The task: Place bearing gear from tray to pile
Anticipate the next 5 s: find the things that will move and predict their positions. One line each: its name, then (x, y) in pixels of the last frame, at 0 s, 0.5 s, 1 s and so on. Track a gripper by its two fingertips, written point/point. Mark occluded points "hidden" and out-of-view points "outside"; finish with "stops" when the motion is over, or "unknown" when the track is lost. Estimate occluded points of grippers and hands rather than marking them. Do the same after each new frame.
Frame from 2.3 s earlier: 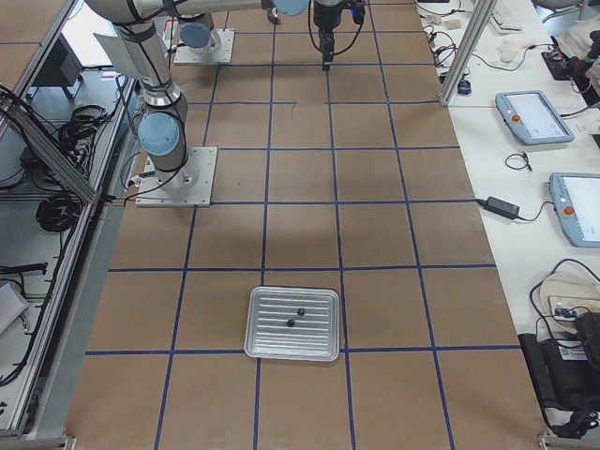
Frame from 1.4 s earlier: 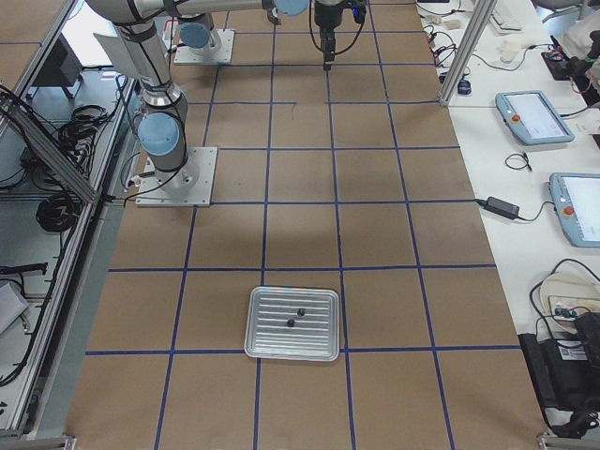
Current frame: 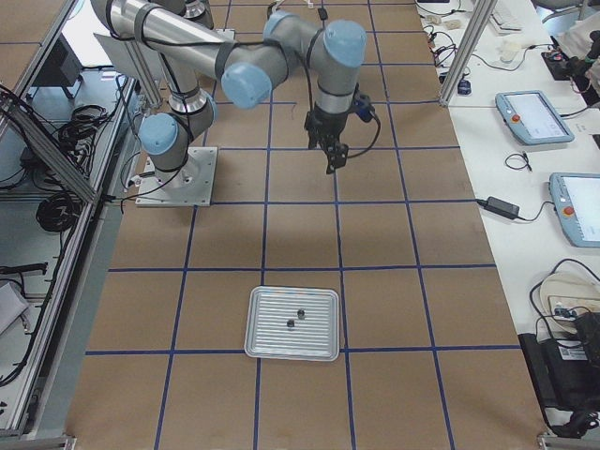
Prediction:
small black bearing gear: (291, 323) (291, 323) (291, 323) (291, 323) hidden hidden hidden hidden (315, 231) (324, 172) (333, 114)
robot's right gripper: (313, 147)/(330, 170) (302, 256)/(327, 277) (288, 305)/(314, 322) (285, 312)/(311, 326) (283, 312)/(305, 325) (283, 317)/(301, 328) (288, 321)/(295, 325) (288, 304)/(295, 309) (313, 220)/(319, 226) (337, 132)/(343, 137) (338, 77)/(341, 81)

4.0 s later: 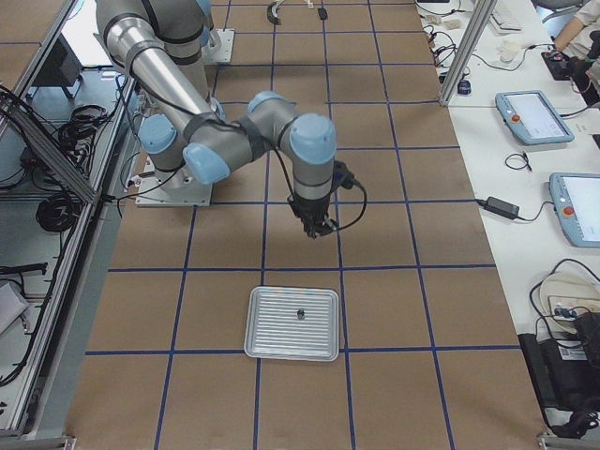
small black bearing gear: (314, 235) (323, 177) (332, 119) (341, 60) (335, 68) (329, 76) (323, 83) stops
robot's left gripper: outside outside outside outside outside outside outside (329, 22)/(330, 35) (330, 55)/(332, 68) (324, 68)/(326, 81) (322, 72)/(324, 84)
robot's right gripper: (310, 228)/(317, 233) (336, 139)/(342, 143) (338, 80)/(342, 84) (340, 57)/(342, 61) (337, 56)/(339, 61) (340, 48)/(344, 61) (347, 51)/(360, 68) (351, 105)/(371, 125) (331, 178)/(349, 204) (307, 247)/(323, 274) (297, 286)/(311, 313)

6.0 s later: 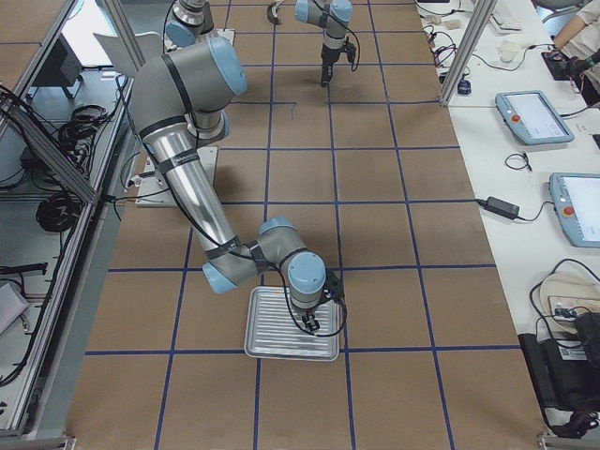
small black bearing gear: (322, 83) (334, 61) hidden hidden hidden hidden hidden hidden hidden hidden hidden
small black bearing gear: hidden hidden hidden hidden hidden hidden (321, 107) (321, 81) (320, 57) (317, 70) (313, 95)
robot's left gripper: (324, 78)/(324, 82) (333, 57)/(335, 60) (332, 4)/(333, 7) outside outside/(303, 1) (301, 4)/(302, 7) outside/(303, 6) outside outside (333, 4)/(336, 17) (334, 11)/(337, 24)
robot's right gripper: (299, 304)/(309, 327) (299, 306)/(307, 324) (299, 309)/(303, 319) (299, 310)/(302, 317) (314, 272)/(318, 279) (318, 168)/(321, 174) (321, 96)/(322, 101) (322, 63)/(322, 67) (321, 54)/(320, 58) stops

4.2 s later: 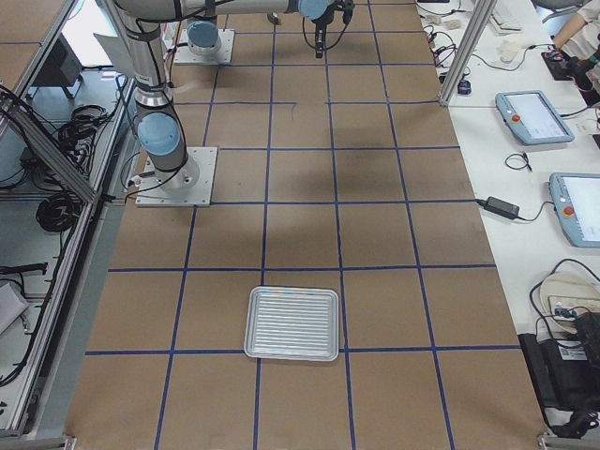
small black bearing gear: (319, 56) (315, 82) (312, 107) (310, 119) stops
robot's left gripper: outside/(333, 4) (334, 9)/(337, 22) (334, 12)/(337, 24) (333, 19)/(337, 31) (330, 41)/(333, 53) (326, 70)/(327, 83) (320, 95)/(319, 108) (315, 102)/(313, 116) (314, 107)/(313, 117) stops
robot's right gripper: (319, 53)/(319, 57) (317, 53)/(317, 58) (319, 50)/(318, 60) (329, 47)/(329, 62) (329, 53)/(330, 69) (331, 61)/(335, 78) (331, 64)/(335, 82) (332, 60)/(335, 79) stops

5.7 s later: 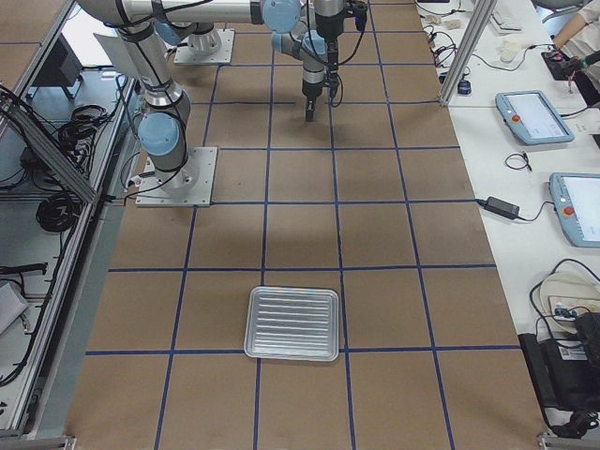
robot's left gripper: (311, 113)/(310, 120) (310, 117)/(310, 117) (311, 114)/(311, 114) (311, 113)/(311, 113) (311, 112)/(310, 118) (309, 108)/(307, 122) (308, 112)/(306, 126) (307, 118)/(307, 124) (315, 107)/(314, 112) (340, 63)/(340, 67) (335, 13)/(335, 16)

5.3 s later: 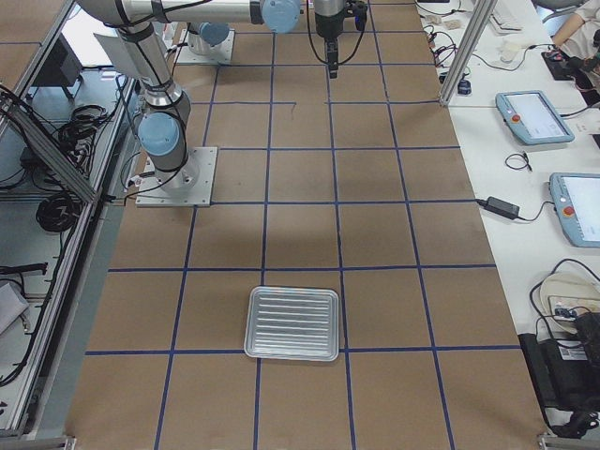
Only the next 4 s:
robot's left gripper: (320, 5)/(321, 8) (308, 7)/(309, 10) (303, 5)/(304, 7) (302, 4)/(303, 7) outside outside outside outside outside

